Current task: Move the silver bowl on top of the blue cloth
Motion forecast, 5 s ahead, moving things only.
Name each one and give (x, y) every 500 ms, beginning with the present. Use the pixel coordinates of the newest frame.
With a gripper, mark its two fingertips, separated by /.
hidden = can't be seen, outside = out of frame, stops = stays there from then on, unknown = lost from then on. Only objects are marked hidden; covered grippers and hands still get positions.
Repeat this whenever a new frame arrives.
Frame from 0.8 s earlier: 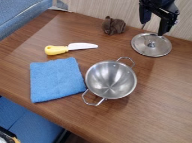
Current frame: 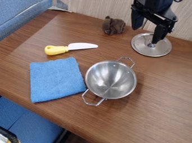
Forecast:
silver bowl: (111, 80) (111, 80) (111, 80) (111, 80) (111, 80) (112, 71) (96, 60) (78, 54) (52, 67) (53, 68) (56, 69)
blue cloth: (56, 80) (56, 80) (56, 80) (56, 80) (56, 80) (56, 80) (56, 80) (56, 80) (56, 80) (56, 79) (60, 78)
black robot gripper: (135, 29)/(154, 43) (129, 48)/(149, 64) (122, 66)/(144, 85) (118, 81)/(139, 101) (120, 83)/(133, 97) (121, 83)/(128, 90) (109, 71)/(115, 78) (94, 63)/(99, 70) (67, 73)/(73, 77) (66, 76)/(73, 80) (62, 73)/(77, 81)

